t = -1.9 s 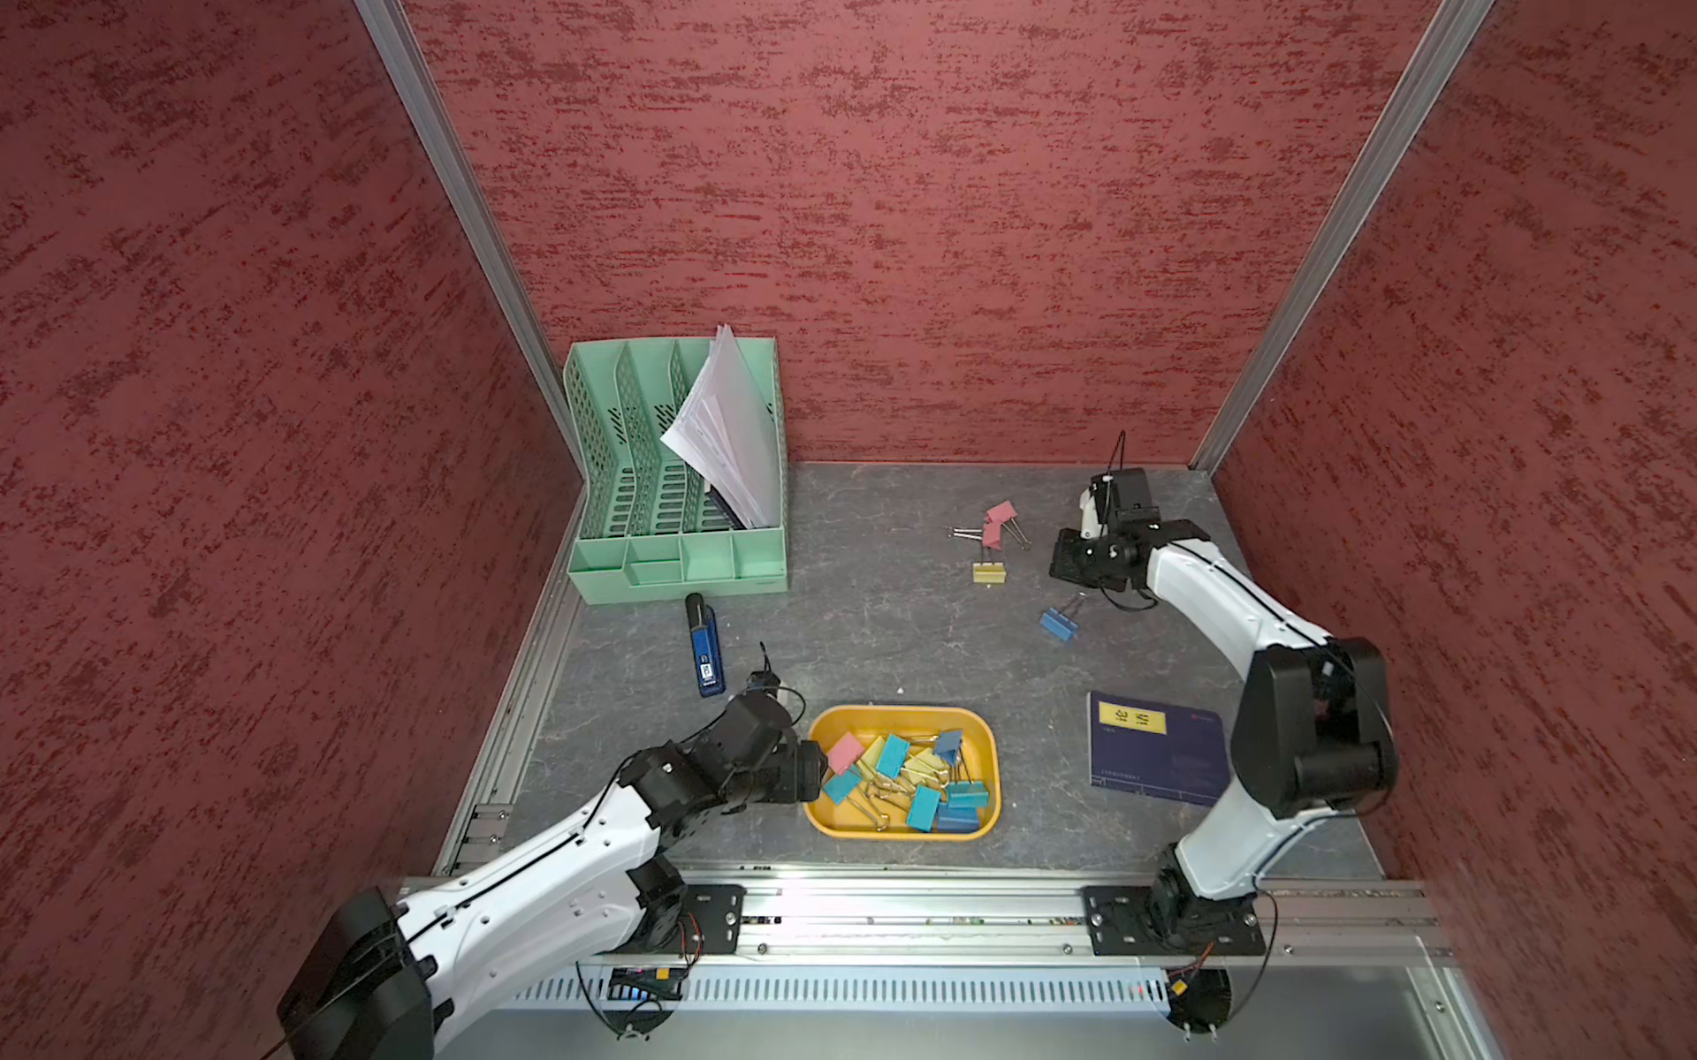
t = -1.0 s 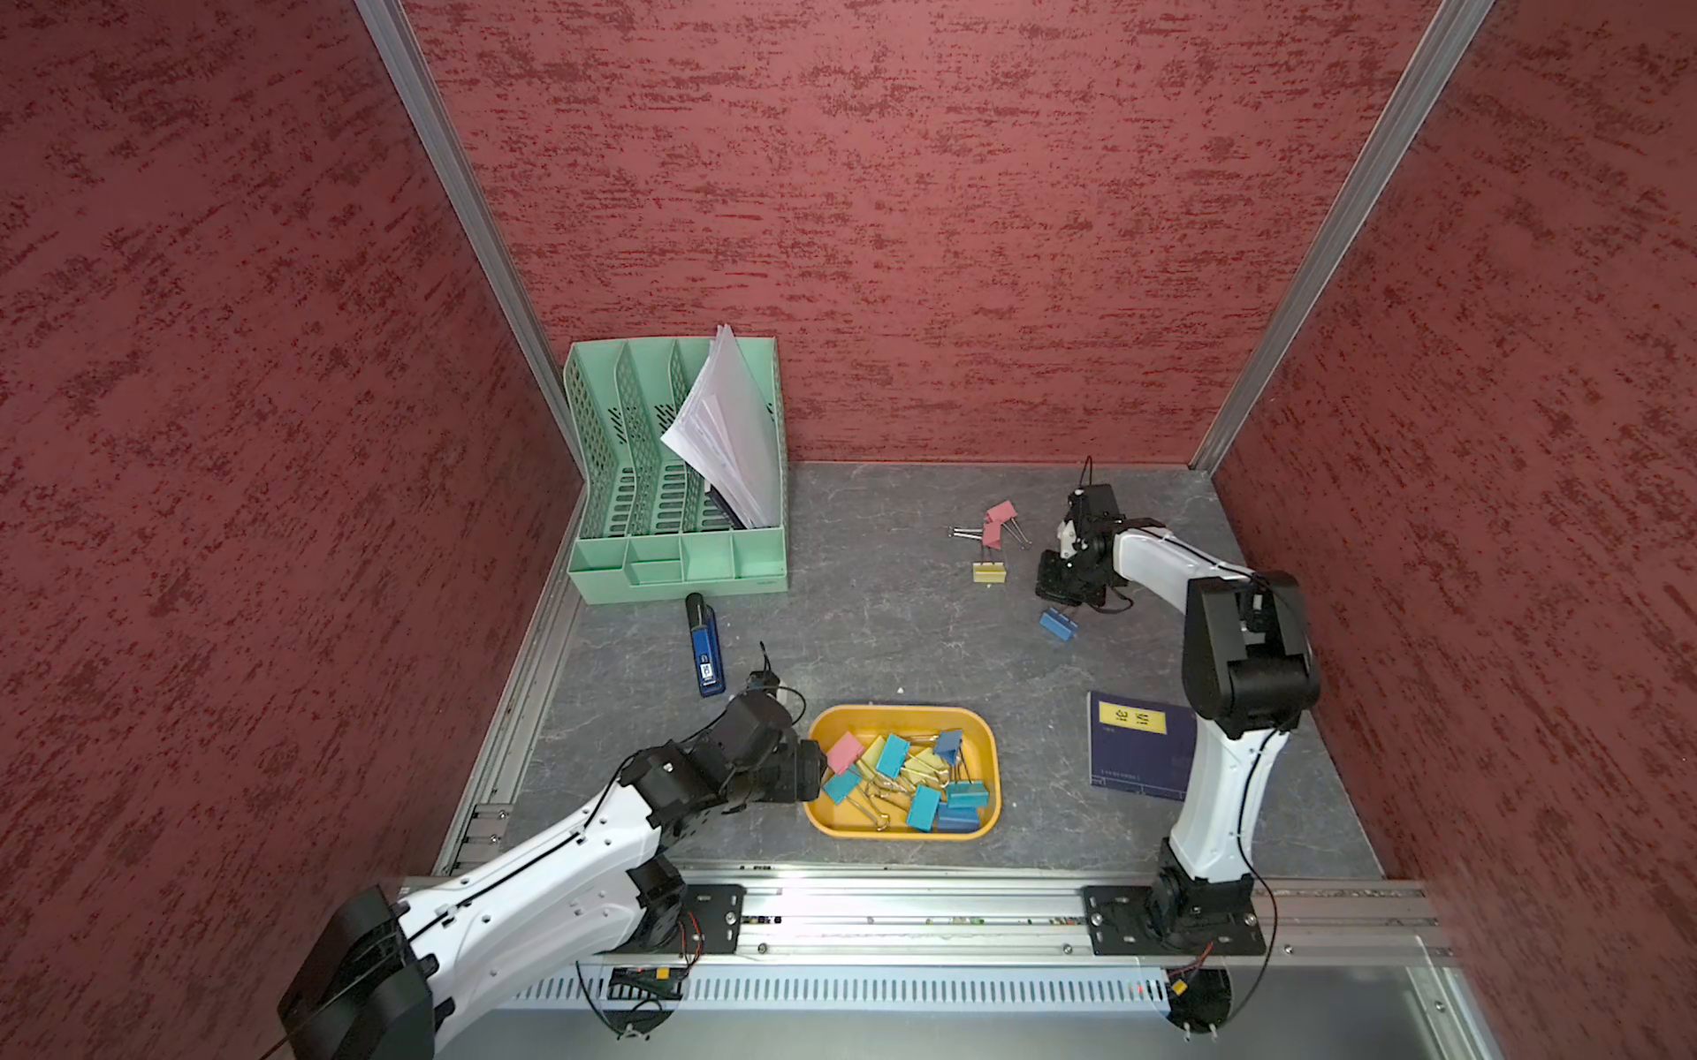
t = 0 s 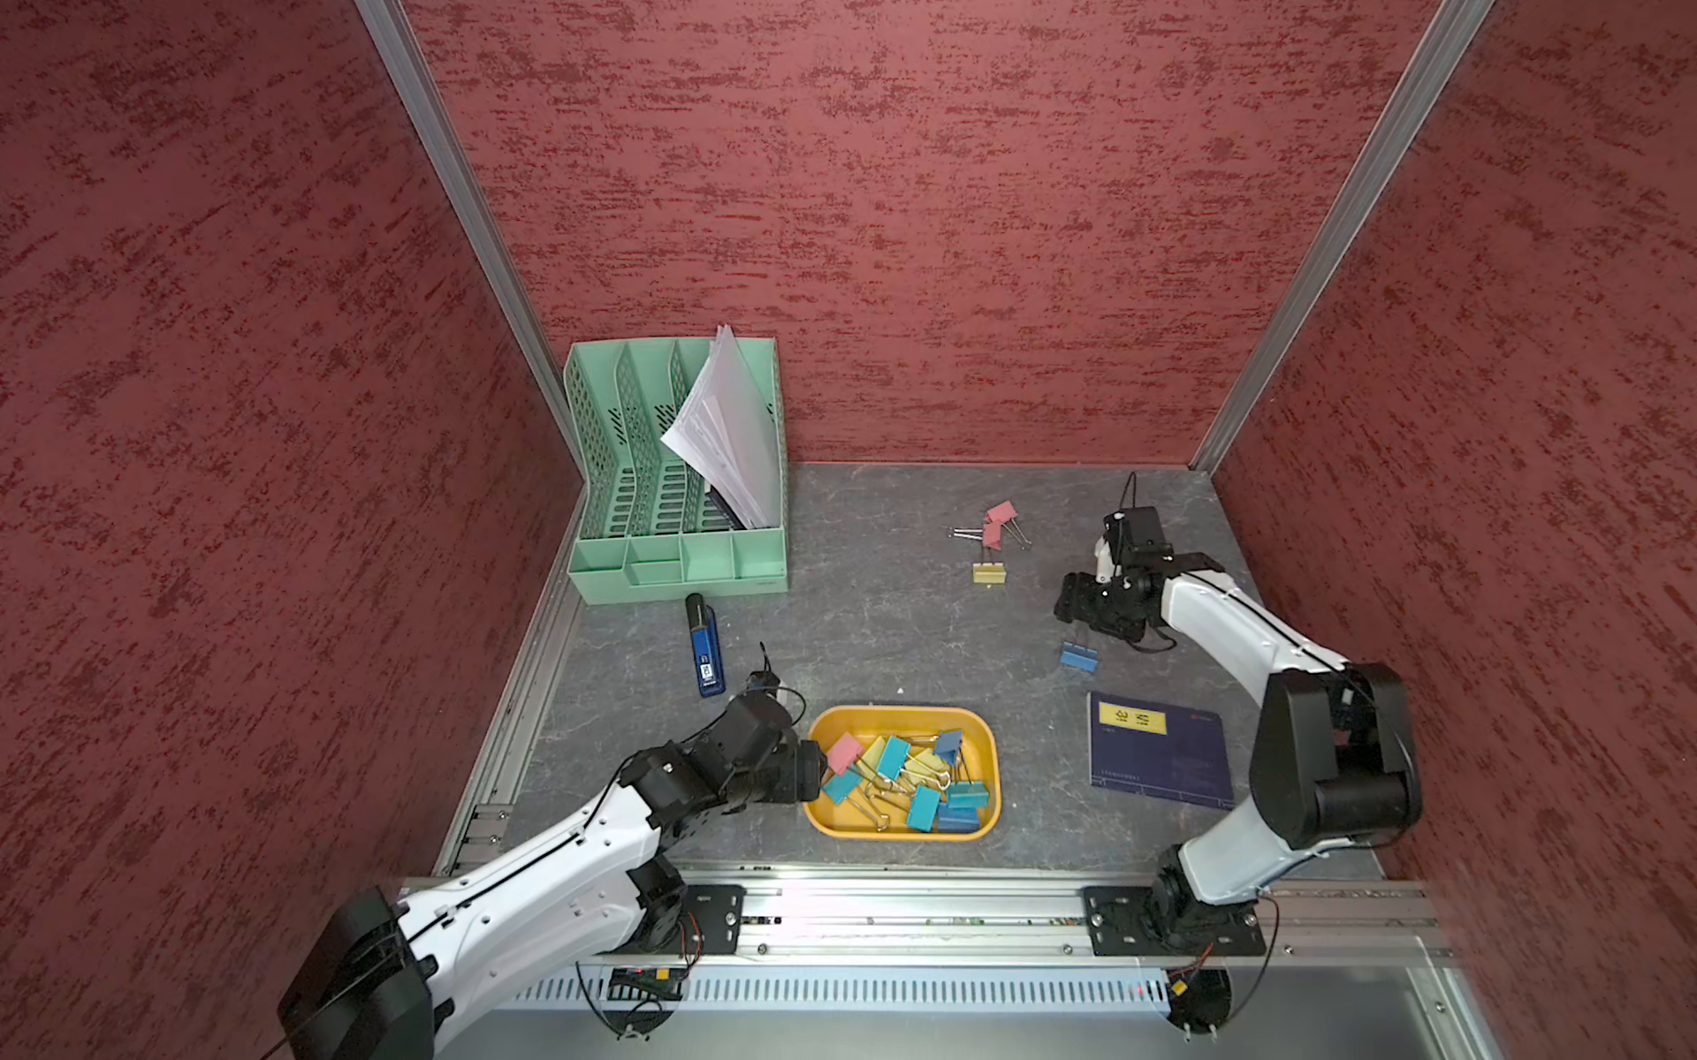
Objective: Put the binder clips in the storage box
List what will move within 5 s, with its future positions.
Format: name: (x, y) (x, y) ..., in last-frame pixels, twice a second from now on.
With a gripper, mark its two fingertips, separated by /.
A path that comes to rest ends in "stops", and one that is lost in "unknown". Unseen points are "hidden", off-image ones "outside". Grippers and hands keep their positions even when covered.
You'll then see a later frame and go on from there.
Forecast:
blue binder clip: (1077, 660) hidden hidden hidden hidden hidden hidden hidden hidden (1066, 607) (1060, 624)
robot's right gripper: (1057, 610)/(1100, 624) (1064, 652)/(1111, 670) (1049, 659)/(1097, 675) (1057, 658)/(1096, 669) (1060, 651)/(1096, 657) (1050, 619)/(1107, 610) (1050, 626)/(1103, 615) (1050, 621)/(1088, 612) (1050, 617)/(1082, 610) (1076, 559)/(1076, 559) (1070, 602)/(1071, 602)

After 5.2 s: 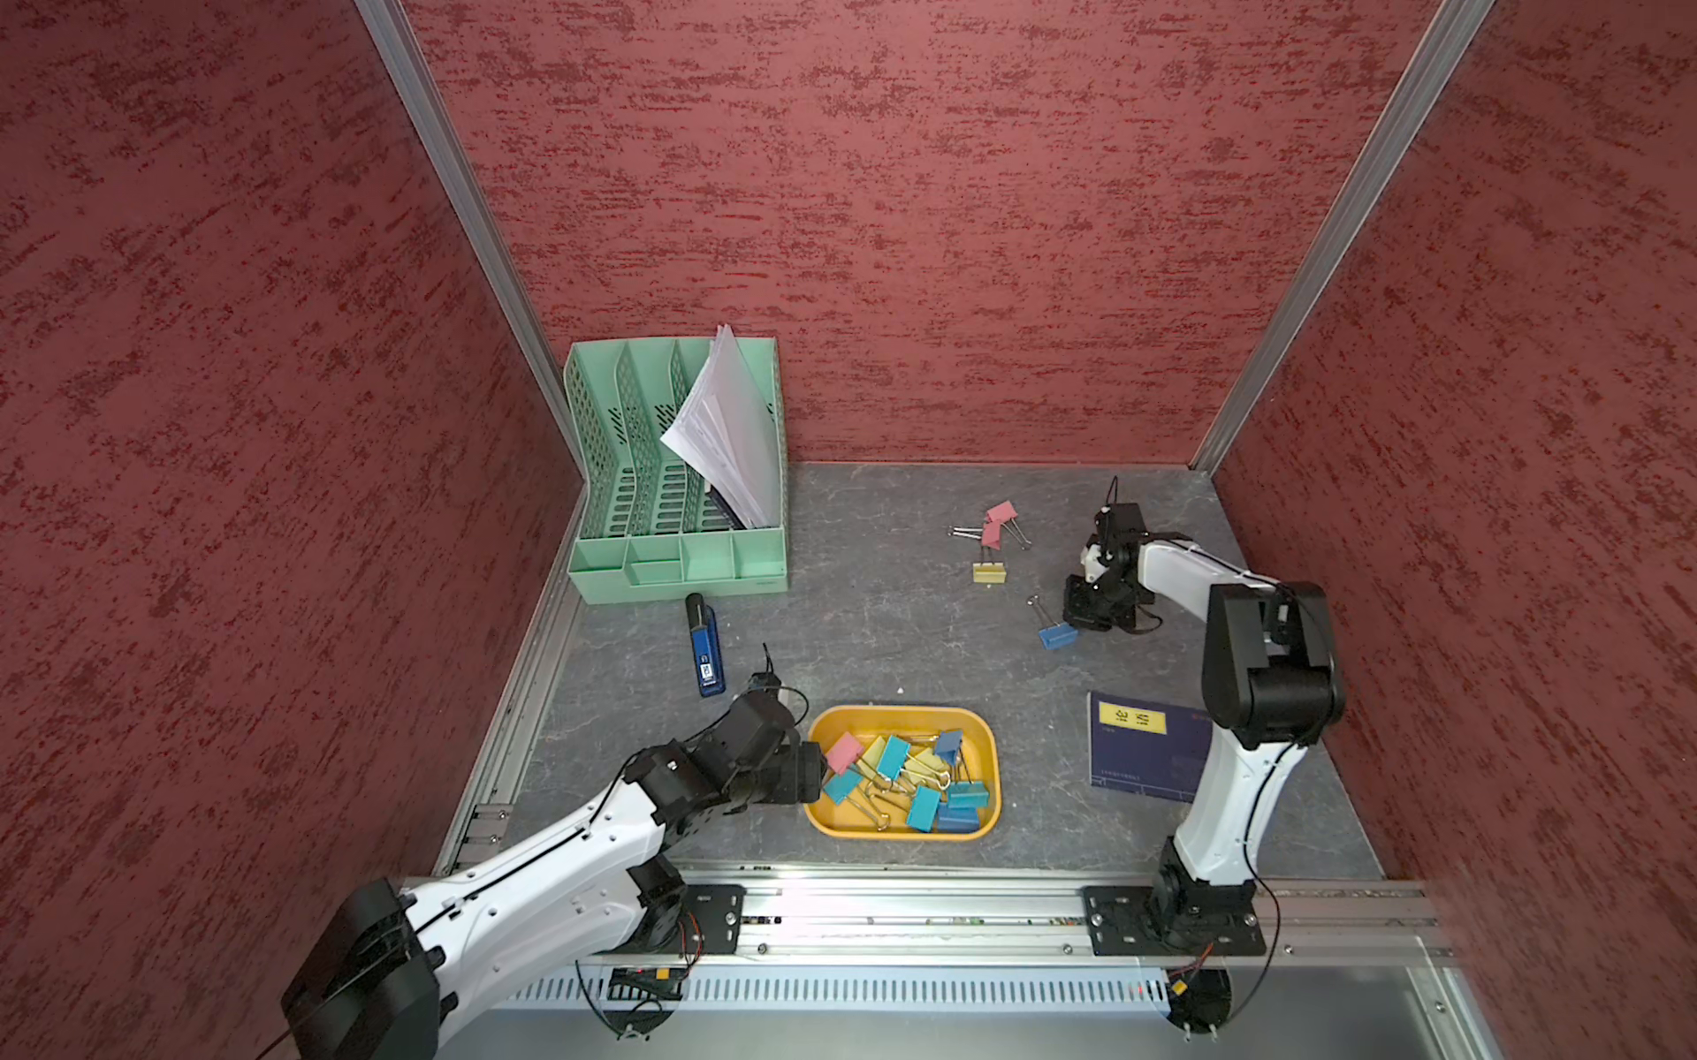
blue binder clip: (1055, 636) (1055, 636) (1055, 636) hidden hidden hidden (957, 792) stops
robot's right gripper: (1072, 623)/(1072, 624) (1039, 601)/(1087, 609) (1027, 632)/(1078, 630) (1032, 651)/(1078, 646) (1013, 643)/(1042, 634) (942, 796)/(967, 769) (966, 643)/(1028, 628) (954, 597)/(1010, 596) (959, 582)/(1015, 582) (967, 576)/(1010, 577) (982, 581)/(1012, 582)

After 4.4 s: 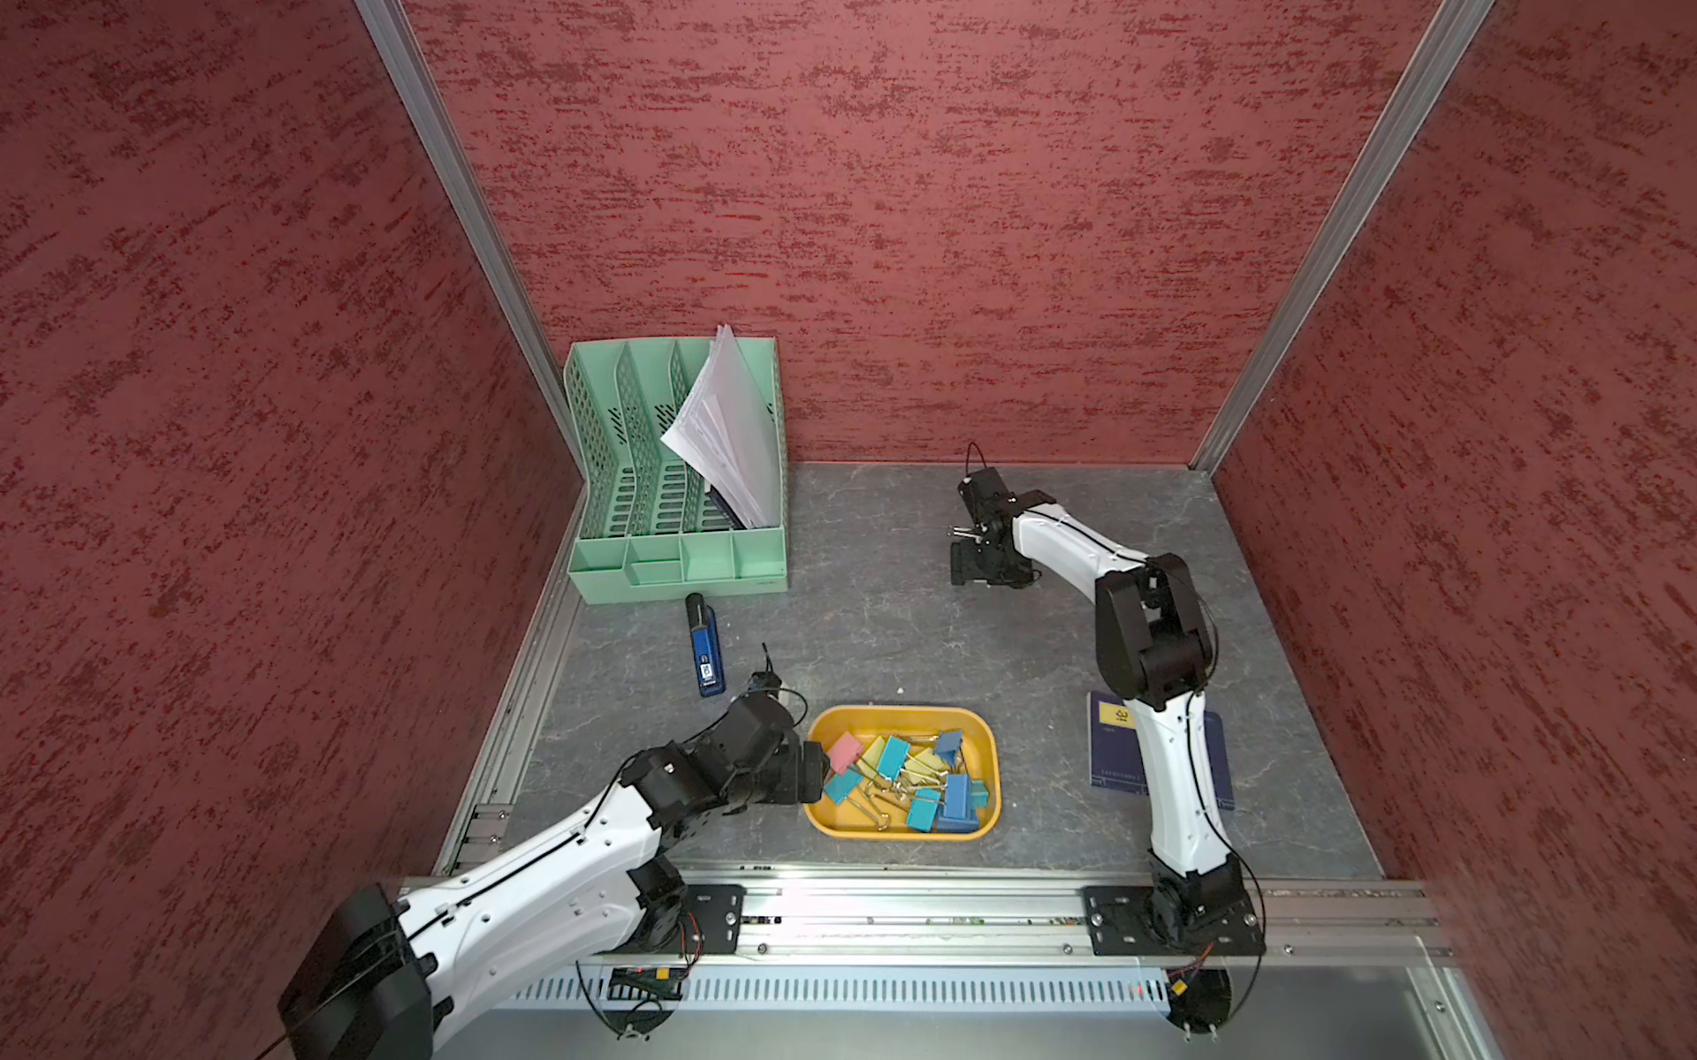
robot's right gripper: (964, 577)/(1010, 578) (980, 577)/(1009, 578) (963, 613)/(995, 609) (894, 786)/(920, 761) (901, 785)/(952, 741) (984, 548)/(985, 548) (962, 526)/(962, 526) (963, 522)/(964, 522) (973, 532)/(974, 532) (998, 583)/(998, 583) (980, 547)/(1032, 547)

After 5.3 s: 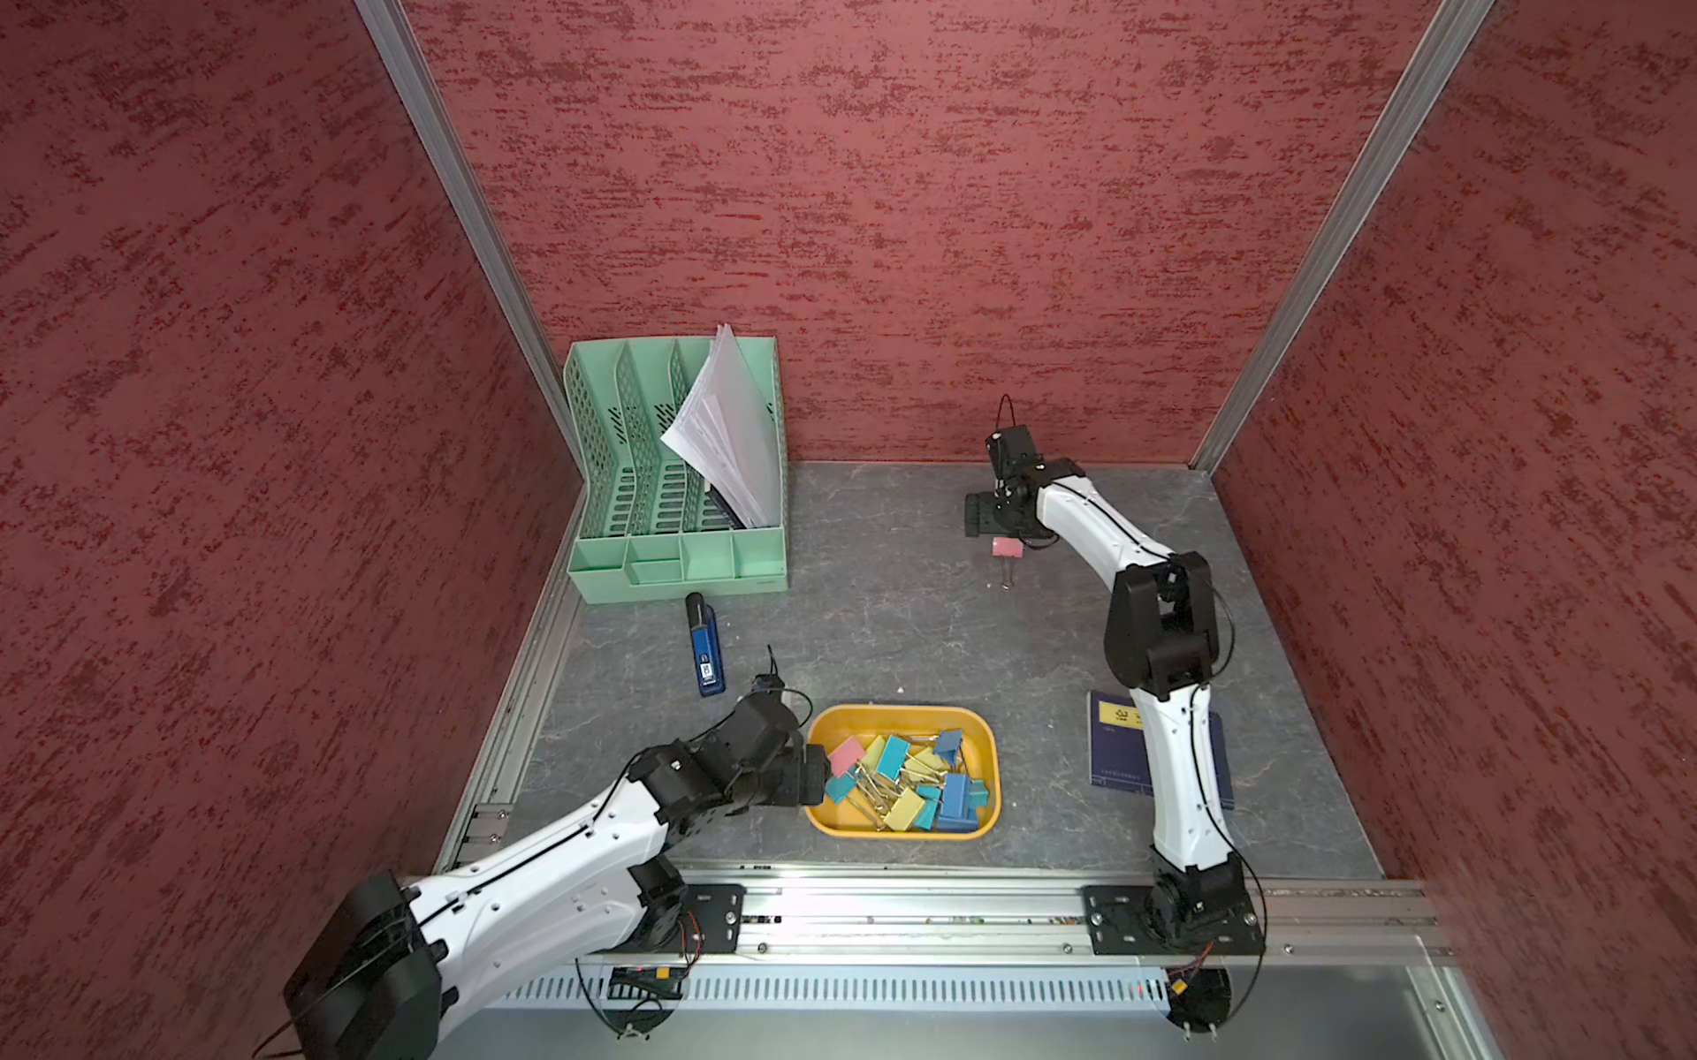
pink binder clip: (1008, 549) (1008, 549) (1008, 550) (1023, 570) hidden (856, 774) (838, 803) stops
robot's right gripper: (978, 524)/(1030, 526) (989, 537)/(1041, 541) (999, 542)/(1029, 545) (1003, 560)/(1035, 562) (885, 709)/(912, 691) (846, 751)/(880, 726) (891, 671)/(941, 652) (987, 541)/(1038, 541) (992, 523)/(1040, 512) (991, 531)/(1036, 516) (984, 522)/(1027, 504)

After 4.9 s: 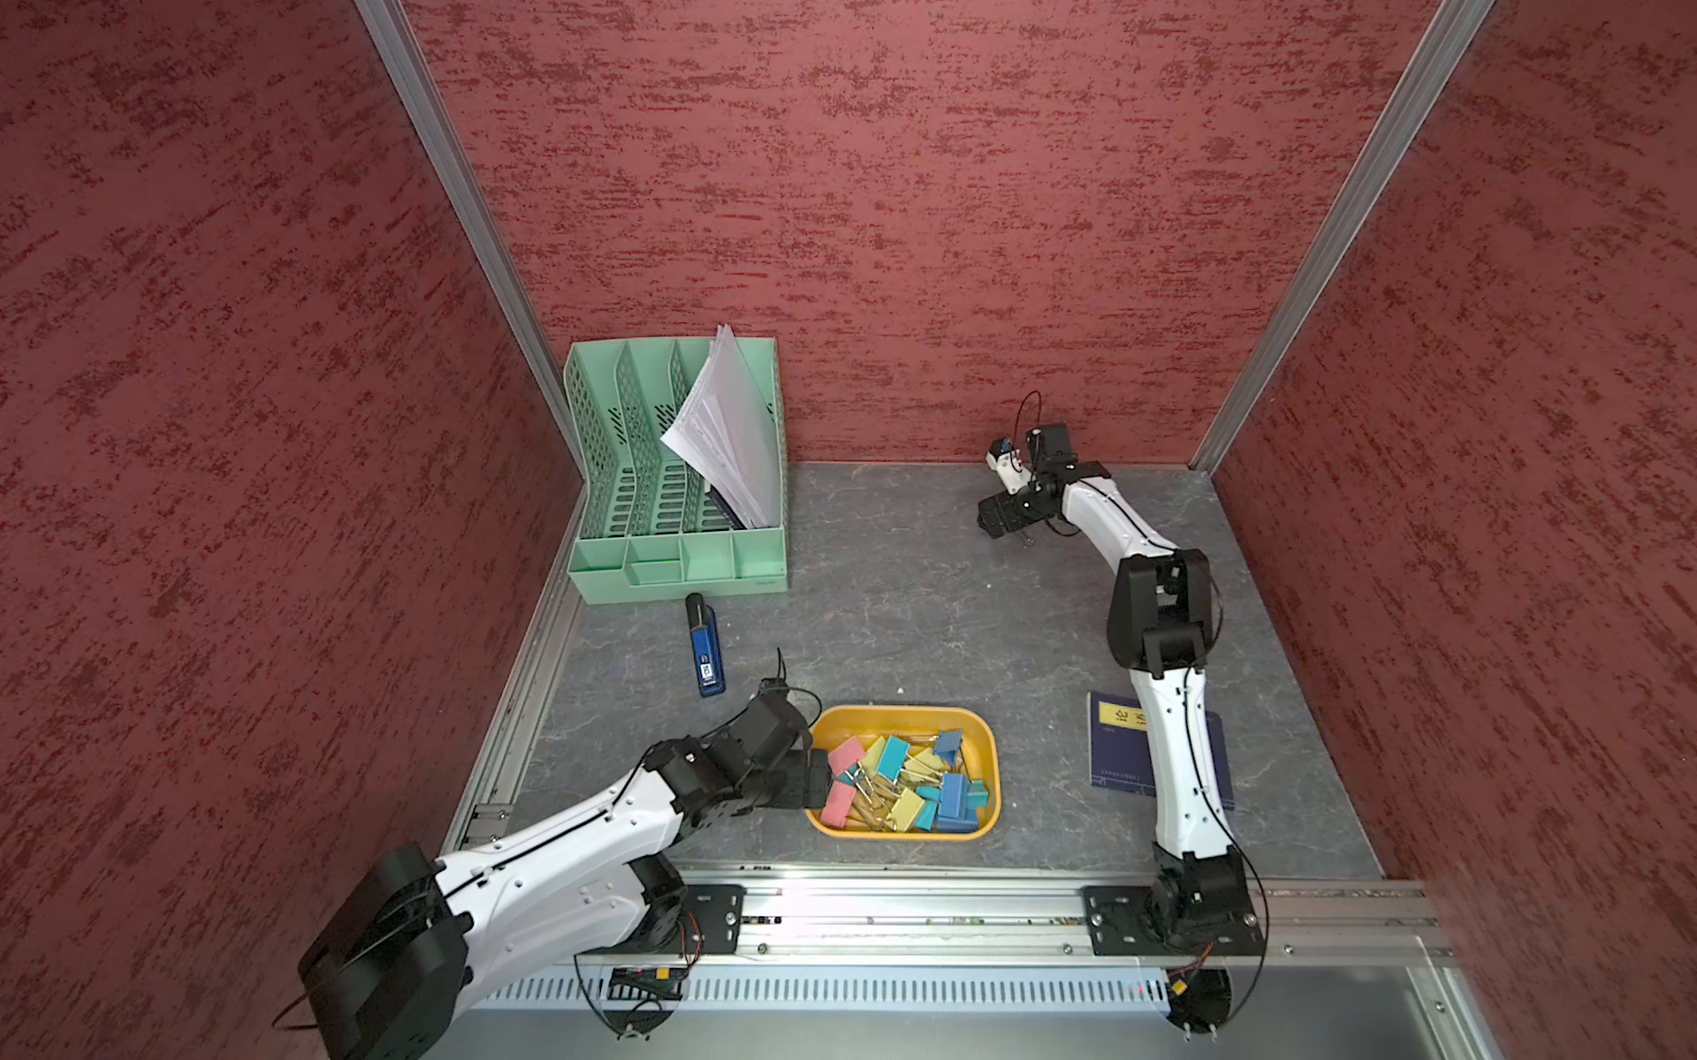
pink binder clip: hidden hidden hidden (963, 567) (903, 682) (873, 757) (871, 770) stops
robot's left gripper: (767, 772)/(829, 775) (767, 774)/(829, 777) (767, 773)/(829, 776) (768, 771)/(831, 774) (771, 767)/(833, 771) (771, 767)/(833, 771) (770, 737)/(834, 740) (646, 609)/(716, 587) (611, 629)/(676, 606) (644, 594)/(708, 582) (655, 601)/(718, 593)
robot's right gripper: (985, 521)/(1028, 503) (987, 524)/(1020, 510) (991, 526)/(1014, 517) (975, 553)/(1001, 541) (887, 701)/(914, 676) (872, 783)/(905, 749) (916, 690)/(973, 655) (1089, 577)/(1164, 586) (1109, 593)/(1178, 607) (1099, 589)/(1164, 601) (1086, 598)/(1150, 606)

